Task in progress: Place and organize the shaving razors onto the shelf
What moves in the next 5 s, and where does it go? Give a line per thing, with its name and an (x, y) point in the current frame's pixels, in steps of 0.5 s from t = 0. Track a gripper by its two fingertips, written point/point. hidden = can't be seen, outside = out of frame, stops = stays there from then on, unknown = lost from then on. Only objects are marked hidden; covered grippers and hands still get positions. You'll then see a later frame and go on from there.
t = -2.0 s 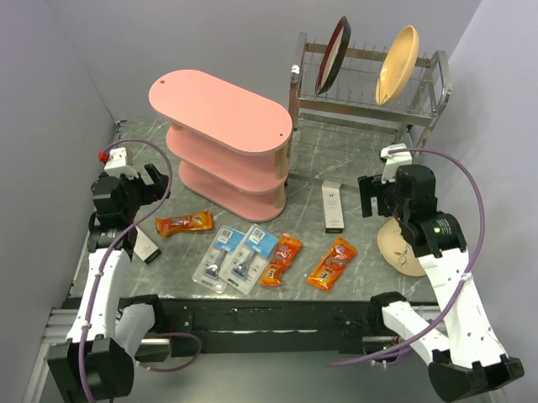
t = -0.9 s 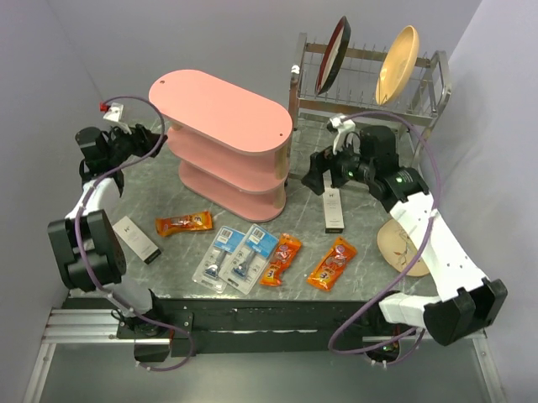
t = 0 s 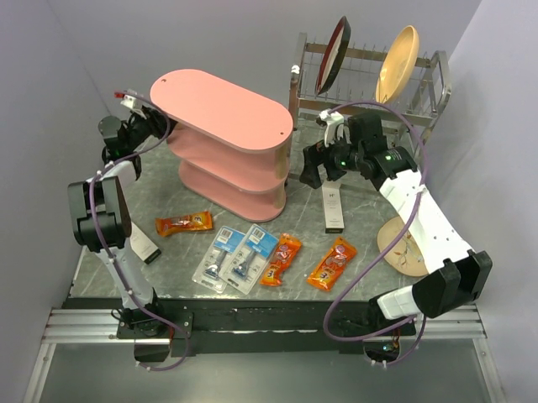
pink three-tier shelf: (226, 144) (215, 141) (195, 137) stops
blue razor blister pack: (249, 259) (249, 259) (249, 259) (249, 259) (249, 259) (249, 259) (250, 260) (252, 261) (255, 265) (263, 270) (267, 272)
blue razor blister pack: (220, 259) (220, 259) (220, 259) (220, 259) (220, 259) (220, 259) (220, 259) (221, 260) (223, 261) (230, 265) (231, 266)
orange razor packet: (282, 260) (282, 260) (282, 260) (282, 260) (282, 260) (282, 260) (283, 261) (284, 263) (286, 264) (291, 265) (294, 266)
robot's left gripper: (174, 113)/(181, 116) (152, 121)/(159, 123) (131, 137)/(139, 136) (131, 151)/(154, 147) (159, 198)/(180, 196) (213, 228)/(224, 231) (229, 253)/(237, 254) (230, 260)/(240, 260) (229, 264)/(241, 264) (242, 271)/(243, 271) (250, 251)/(255, 252)
robot's right gripper: (301, 178)/(323, 166) (298, 184)/(318, 172) (293, 181)/(314, 170) (293, 181)/(313, 169) (298, 213)/(307, 190) (288, 234)/(289, 210) (283, 223)/(288, 199) (283, 220)/(289, 196) (285, 219)/(290, 195) (286, 218)/(292, 195) (288, 222)/(296, 200)

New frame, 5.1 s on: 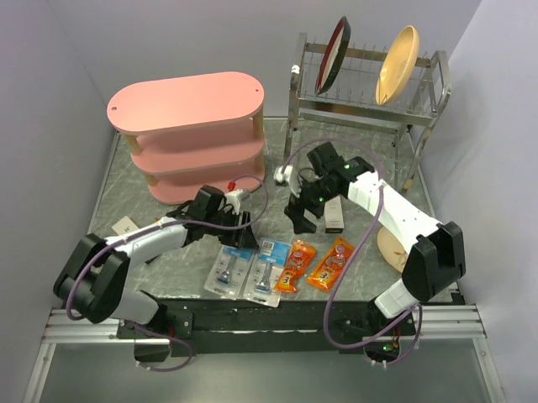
blue razor blister pack: (267, 272) (267, 272) (267, 272) (266, 273) (266, 274) (265, 266) (254, 244) (236, 213) (232, 207) stops
robot's left gripper: (247, 244)/(258, 247) (213, 221)/(233, 222) (190, 209)/(211, 206) (181, 205)/(202, 201) (175, 205)/(196, 199) (171, 204)/(192, 197) (172, 203)/(193, 197) (179, 218)/(197, 210) (183, 222)/(199, 212) (187, 223)/(203, 214) (196, 227)/(212, 220)
robot's right gripper: (296, 232)/(301, 209) (287, 246)/(285, 220) (276, 261)/(278, 236) (275, 263)/(277, 238) (275, 271)/(278, 246) (277, 263)/(280, 241) (260, 220)/(260, 197) (242, 197)/(242, 175) (243, 206)/(244, 181) (248, 205)/(257, 177) (286, 196)/(291, 185)

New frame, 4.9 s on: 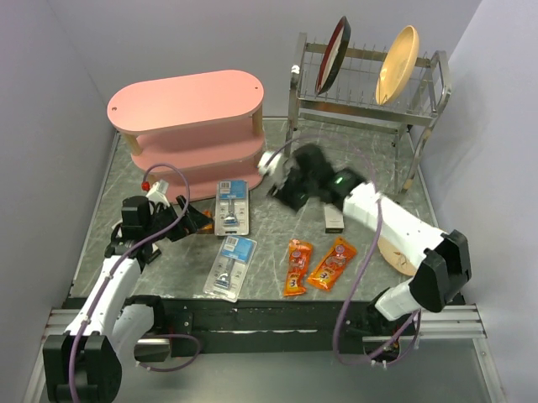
blue razor blister pack: (232, 207) (232, 207) (232, 207) (233, 207) (235, 206) (237, 205) (237, 205) (239, 204) (239, 201) (235, 190) (235, 191)
robot's left gripper: (196, 227)/(212, 220) (198, 229)/(213, 221) (208, 240)/(219, 232) (212, 232)/(220, 225) (218, 229)/(220, 227) (222, 216)/(222, 216) (216, 224)/(222, 215) (226, 223)/(230, 220) (228, 217)/(229, 216) (224, 206)/(226, 204) (214, 214)/(221, 206)
robot's right gripper: (281, 204)/(287, 188) (301, 218)/(303, 211) (295, 209)/(299, 200) (293, 209)/(299, 200) (293, 209)/(298, 200) (292, 210)/(298, 201) (291, 208)/(297, 198) (290, 209)/(297, 198) (290, 209)/(297, 198) (286, 206)/(293, 195) (282, 207)/(289, 196)

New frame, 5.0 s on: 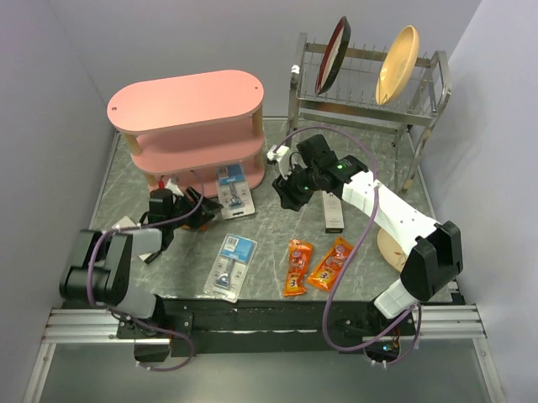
blue razor blister pack: (235, 191) (235, 190) (235, 188) (235, 184) (234, 179) stops
robot's left gripper: (214, 214)/(221, 206) (237, 216)/(237, 216) (242, 227)/(242, 227) (236, 211)/(236, 211) (236, 207)/(236, 207) (240, 200)/(240, 200) (229, 219)/(241, 220) (211, 218)/(232, 218) (215, 244)/(235, 243) (212, 195)/(233, 209) (170, 205)/(184, 226)
robot's right gripper: (282, 207)/(289, 196) (283, 207)/(289, 195) (285, 208)/(292, 196) (286, 207)/(293, 196) (286, 205)/(293, 193) (286, 204)/(293, 193) (287, 210)/(296, 197) (289, 213)/(298, 196) (287, 227)/(296, 209) stops

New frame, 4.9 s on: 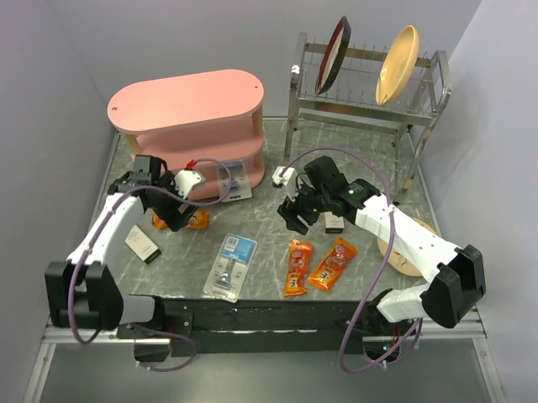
orange razor packet: (180, 218) (180, 219) (182, 223) (187, 230) (195, 234) (200, 240) (200, 241) (201, 236) (197, 224) (188, 205) (162, 162)
robot's left gripper: (171, 204)/(187, 224) (161, 205)/(172, 226) (164, 217)/(170, 228) (173, 233)/(176, 236) (178, 224)/(180, 226) (177, 219)/(185, 236) (180, 234)/(185, 251) (185, 239)/(190, 247) (182, 230)/(183, 231) (175, 220)/(175, 220) (148, 179)/(148, 179)

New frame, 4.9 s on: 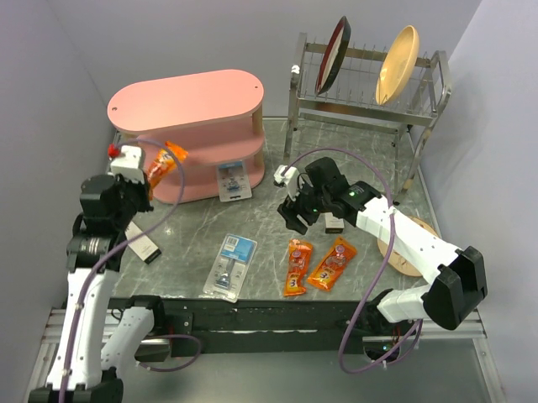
orange razor packet: (164, 166) (159, 154) (159, 152) (160, 149) stops
robot's left gripper: (150, 183)/(150, 183) (148, 160)/(148, 160) (154, 164)/(154, 164) (156, 160)/(156, 160) (158, 162)/(166, 151) (149, 168)/(167, 150) (156, 202)/(173, 190) (162, 178)/(169, 166) (164, 170)/(168, 158) (160, 170)/(161, 158) (155, 179)/(163, 163)
robot's right gripper: (287, 226)/(297, 208) (287, 226)/(297, 207) (288, 226)/(298, 207) (288, 228)/(298, 209) (289, 229)/(299, 211) (289, 230)/(300, 211) (301, 239)/(320, 228) (302, 234)/(322, 224) stops

